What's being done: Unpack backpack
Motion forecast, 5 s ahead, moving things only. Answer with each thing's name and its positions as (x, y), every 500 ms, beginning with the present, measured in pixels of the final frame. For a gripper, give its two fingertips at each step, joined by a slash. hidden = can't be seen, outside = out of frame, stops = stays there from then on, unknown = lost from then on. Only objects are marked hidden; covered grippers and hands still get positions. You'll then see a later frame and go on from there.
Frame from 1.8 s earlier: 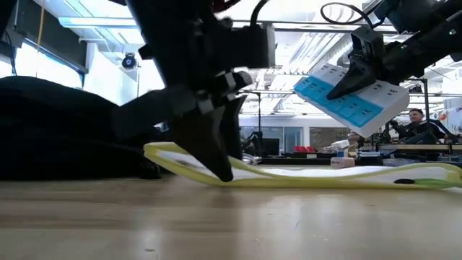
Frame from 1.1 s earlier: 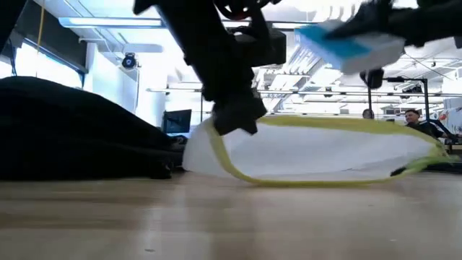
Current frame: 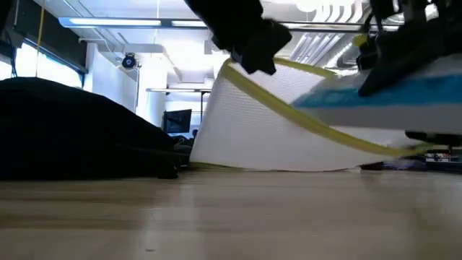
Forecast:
white mesh pouch with yellow trim: (292, 124) (295, 124) (298, 125) (302, 130) (303, 133) (315, 126) (325, 126) (300, 131) (321, 121) (333, 126) (327, 122)
blue and white pill organizer: (393, 97) (373, 109) (373, 127) (384, 145) (357, 144) (360, 131) (370, 137) (314, 159) (336, 152) (323, 162) (313, 149)
robot's left gripper: (273, 69)/(273, 69) (296, 62)/(296, 62) (300, 65)/(300, 65) (295, 71)/(295, 71) (296, 73)/(296, 73) (294, 75)/(294, 75) (292, 78)/(292, 78) (278, 81)/(278, 81) (276, 84)/(276, 84) stops
robot's right gripper: (362, 100)/(368, 121) (316, 124)/(326, 141) (318, 108)/(334, 151) (373, 119)/(382, 165) (315, 95)/(336, 135) (350, 90)/(360, 127) (333, 83)/(353, 118) (321, 108)/(331, 136) (402, 54)/(379, 100) (389, 148)/(369, 160) (339, 141)/(353, 141)

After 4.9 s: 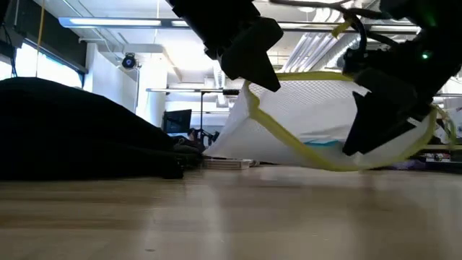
white mesh pouch with yellow trim: (328, 123) (323, 118) (317, 120) (303, 122) (298, 122) (309, 128) (293, 129) (283, 120) (284, 96) (299, 112) (303, 134)
blue and white pill organizer: (314, 150) (309, 143) (302, 153) (285, 155) (279, 155) (293, 165) (283, 157) (275, 152) (287, 138) (291, 156) (286, 165)
robot's left gripper: (277, 85)/(277, 85) (277, 85)/(277, 85) (277, 85)/(277, 85) (285, 73)/(285, 73) (265, 59)/(265, 59) (256, 72)/(256, 72) (258, 78)/(258, 78) (240, 85)/(240, 85) (232, 14)/(232, 14) (228, 64)/(228, 64) (229, 90)/(229, 90)
robot's right gripper: (345, 153)/(360, 152) (349, 132)/(362, 131) (353, 130)/(367, 128) (350, 131)/(372, 127) (325, 126)/(315, 131) (371, 118)/(343, 139) (321, 157)/(339, 149) (331, 154)/(331, 143) (321, 90)/(319, 86) (329, 56)/(307, 71) (337, 75)/(331, 71)

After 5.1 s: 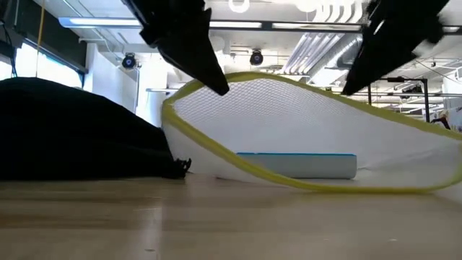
white mesh pouch with yellow trim: (303, 137) (302, 139) (298, 141) (295, 142) (295, 142) (295, 142) (295, 142) (295, 141) (297, 139) (303, 135) (284, 143)
small flat cardboard box: hidden hidden hidden hidden hidden hidden hidden hidden hidden (368, 32) (275, 112)
robot's left gripper: (227, 92)/(227, 92) (226, 96)/(226, 96) (219, 100)/(219, 100) (220, 104)/(220, 104) (220, 104)/(220, 104) (220, 103)/(220, 103) (218, 103)/(218, 103) (218, 102)/(218, 102) (221, 100)/(221, 100) (241, 81)/(241, 81) (246, 74)/(246, 74)
robot's right gripper: (344, 93)/(346, 81) (295, 122)/(307, 115) (244, 128)/(254, 128) (226, 158)/(236, 152) (226, 173)/(235, 168) (243, 150)/(252, 146) (249, 178)/(255, 172) (253, 176)/(260, 174) (276, 95)/(277, 103) outside/(356, 68) (247, 129)/(261, 143)

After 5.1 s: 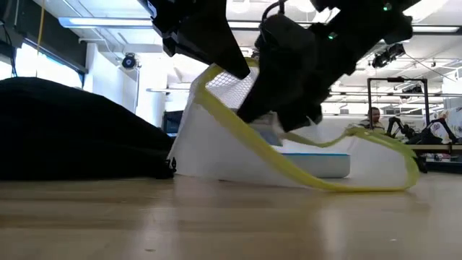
white mesh pouch with yellow trim: (280, 144) (285, 142) (286, 141) (275, 143) (282, 143) (295, 140) (294, 149) (297, 147) (301, 144) (309, 139) (318, 134)
blue and white pill organizer: (283, 165) (282, 165) (281, 165) (281, 165) (286, 165) (294, 166) (301, 166) (303, 166) (309, 166) (322, 166) (335, 165)
small flat cardboard box: (256, 129) (264, 148) (267, 164) (243, 164) (203, 155) (206, 157) (200, 170) (201, 170) (209, 170) (226, 169) (242, 169)
robot's left gripper: (246, 74)/(246, 74) (245, 74)/(245, 74) (244, 76)/(244, 76) (244, 76)/(244, 76) (244, 75)/(244, 75) (238, 102)/(238, 102) (205, 119)/(205, 119) (210, 116)/(210, 116) (211, 115)/(211, 115) (233, 89)/(233, 89) (258, 89)/(258, 89)
robot's right gripper: (236, 124)/(251, 137) (231, 108)/(246, 125) (333, 146)/(332, 150) (245, 145)/(258, 151) (235, 108)/(241, 119) (290, 27)/(288, 41) (227, 103)/(236, 106) (213, 139)/(223, 140) (216, 152)/(223, 149) (227, 155)/(228, 154) (248, 162)/(246, 160)

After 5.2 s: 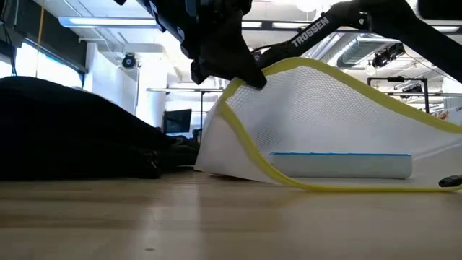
white mesh pouch with yellow trim: (321, 131) (319, 131) (318, 131) (318, 131) (316, 130) (314, 131) (311, 133) (310, 134) (306, 134) (295, 136) (284, 138)
blue and white pill organizer: (341, 165) (339, 165) (337, 165) (339, 165) (339, 165) (337, 165) (336, 165) (333, 165) (324, 163) (309, 159) (293, 155)
small flat cardboard box: (249, 168) (246, 168) (243, 168) (245, 168) (244, 168) (241, 168) (239, 168) hidden hidden hidden hidden
translucent packet with pale green item: hidden hidden hidden hidden hidden (314, 105) (304, 49) (277, 62) (258, 121) (262, 141) (266, 161)
robot's left gripper: (263, 87)/(263, 87) (248, 91)/(248, 91) (245, 82)/(245, 82) (246, 84)/(246, 84) (245, 84)/(245, 84) (238, 82)/(238, 82) (237, 91)/(237, 91) (244, 79)/(244, 79) stops
robot's right gripper: (270, 163)/(266, 161) (239, 151)/(237, 151) (231, 167)/(229, 164) (240, 167)/(240, 166) (273, 158)/(273, 158) (322, 122)/(322, 122) (358, 13)/(358, 13) (296, 78)/(296, 78) (249, 108)/(249, 108) (234, 117)/(234, 117) (224, 101)/(230, 109)

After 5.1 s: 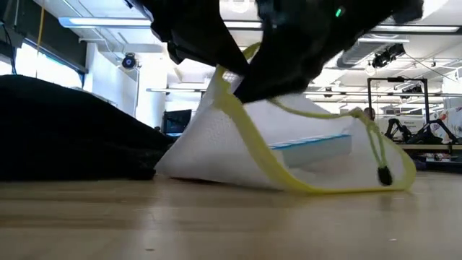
white mesh pouch with yellow trim: (282, 139) (292, 141) (280, 145) (287, 141) (292, 144) (292, 144) (300, 142) (312, 138) stops
blue and white pill organizer: (290, 155) (308, 164) (295, 161) (295, 163) (300, 164) (301, 164) (306, 164) (313, 164) stops
translucent packet with pale green item: (267, 165) (282, 169) (248, 165) (250, 166) (248, 166) (247, 166) (256, 167) (272, 168) (274, 168) (271, 168) (268, 168)
robot's left gripper: (248, 78)/(248, 78) (245, 80)/(245, 80) (250, 88)/(250, 88) (249, 92)/(249, 92) (237, 108)/(237, 108) (231, 116)/(231, 116) (250, 104)/(250, 104) (285, 87)/(285, 87) (284, 88)/(284, 88) (284, 89)/(284, 89) (266, 107)/(266, 107)
robot's right gripper: (230, 91)/(236, 98) (296, 156)/(289, 152) (224, 148)/(230, 149) (281, 123)/(277, 125) (299, 33)/(299, 35) (316, 99)/(322, 97) (340, 149)/(334, 143) (347, 158)/(334, 151) (353, 169)/(340, 164) (350, 168)/(344, 165) (311, 104)/(309, 107)

